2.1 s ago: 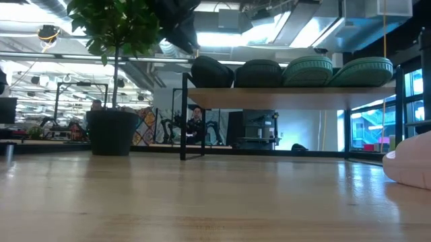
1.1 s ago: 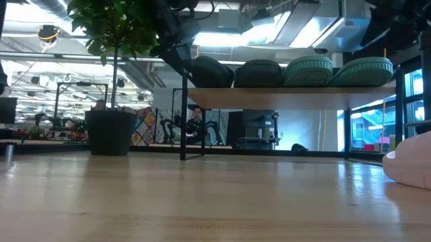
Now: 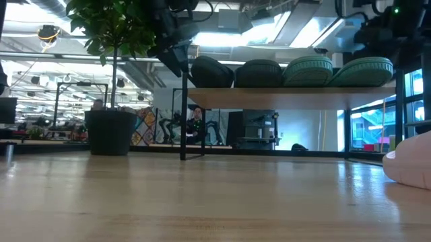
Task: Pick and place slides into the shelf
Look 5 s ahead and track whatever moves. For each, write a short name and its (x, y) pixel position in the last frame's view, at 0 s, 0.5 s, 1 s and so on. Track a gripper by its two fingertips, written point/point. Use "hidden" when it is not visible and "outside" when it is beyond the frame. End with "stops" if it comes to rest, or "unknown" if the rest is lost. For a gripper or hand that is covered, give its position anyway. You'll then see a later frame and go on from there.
robot's left gripper: (180, 76)/(186, 74) (180, 76)/(186, 74) (187, 73)/(192, 70) (183, 82)/(189, 81) (191, 83)/(197, 82) (186, 85)/(192, 84) (186, 74)/(191, 73) (197, 66)/(201, 62) (208, 42)/(212, 36) (225, 17)/(225, 7) (226, 14)/(227, 4)
robot's right gripper: (377, 77)/(397, 75) (366, 92)/(386, 91) (359, 90)/(378, 91) (359, 90)/(378, 91) (360, 91)/(379, 92) (360, 91)/(379, 92) (361, 91)/(380, 92) (361, 91)/(380, 92) (362, 89)/(380, 90) (353, 66)/(371, 69) (327, 38)/(334, 48)

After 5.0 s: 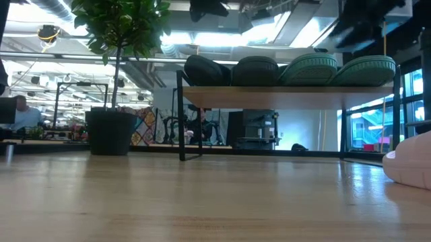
robot's left gripper: (226, 14)/(227, 4) (230, 6)/outside (206, 31)/(202, 29) (199, 35)/(192, 38) (192, 52)/(185, 59) (195, 53)/(189, 60) (195, 59)/(190, 65) (196, 55)/(191, 63) (192, 68)/(187, 75) (195, 67)/(191, 74) (195, 68)/(191, 75)
robot's right gripper: (327, 38)/(334, 48) (319, 26)/(322, 37) stops

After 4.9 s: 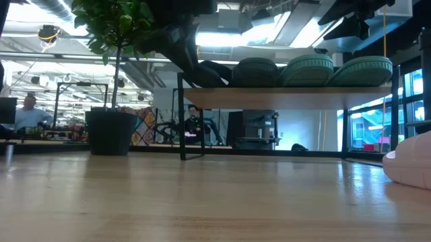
robot's left gripper: (195, 67)/(191, 74) (195, 68)/(190, 75) (193, 70)/(192, 72) (192, 69)/(192, 70) (196, 64)/(193, 67) (200, 57)/(198, 60) (204, 41)/(203, 44) (219, 29)/(220, 29) (218, 71)/(219, 71) (217, 80)/(219, 80) (219, 84)/(220, 84)

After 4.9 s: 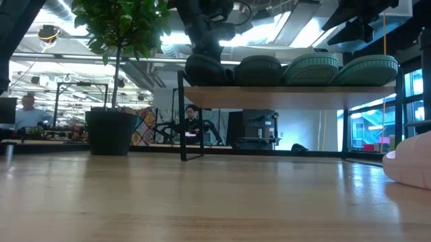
black slide sandal: (207, 71) (206, 71) (205, 71) (195, 70) (194, 70) (197, 69) stops
black slide sandal: (258, 71) (257, 71) (257, 71) (245, 71) (245, 71) (248, 70) stops
green slide sandal: (311, 70) (310, 70) (309, 70) (297, 69) (297, 69) (301, 68) stops
green slide sandal: (366, 71) (364, 71) (363, 71) (350, 71) (350, 71) (354, 71) stops
wooden shelf with black frame: (288, 102) (286, 102) (285, 102) (273, 101) (273, 101) (276, 101) stops
robot's left gripper: (218, 83)/(219, 82) (218, 89)/(219, 89) (215, 69)/(216, 69) (200, 72)/(201, 73) (202, 85)/(203, 85) (208, 80)/(209, 80) (204, 41)/(205, 41) outside outside outside outside
robot's right gripper: (322, 31)/(326, 44) (322, 31)/(326, 44) (322, 31)/(326, 44) (322, 31)/(326, 44) (322, 31)/(326, 44) (322, 31)/(326, 44) (322, 31)/(326, 44) outside/(320, 1) outside outside outside

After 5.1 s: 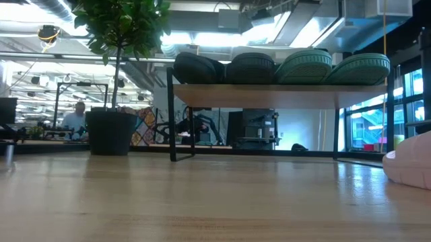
green slide sandal: (304, 68) (304, 68) (304, 68) (304, 68) (304, 68) (304, 68) (304, 68) (297, 70) stops
green slide sandal: (358, 70) (358, 70) (358, 70) (358, 70) (358, 70) (358, 70) (358, 70) (351, 72) stops
pink slide sandal: (414, 161) (414, 161) (414, 161) (414, 161) (415, 162) (413, 147) (388, 138) (360, 133) (355, 152) (352, 155) (352, 155)
robot's right gripper: outside outside outside outside outside outside (377, 121)/(377, 121) (323, 131)/(323, 131) (322, 137)/(320, 130) (325, 138)/(320, 124) (335, 115)/(328, 102)

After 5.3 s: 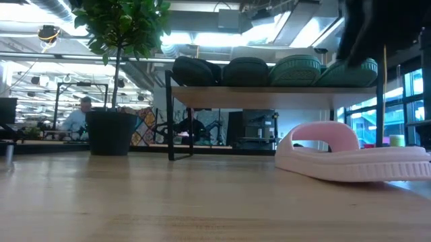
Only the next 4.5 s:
pink slide sandal: (352, 155) (352, 155) (352, 155) (332, 153) (312, 150) (297, 149) (291, 148) (286, 147) stops
robot's left gripper: outside outside outside outside outside outside outside outside outside (115, 1)/outside
robot's right gripper: (351, 68)/(341, 63) outside outside outside (426, 163)/(374, 161) (326, 160)/(310, 152) (315, 160)/(305, 152) (316, 128)/(304, 123) (430, 39)/(394, 57) outside

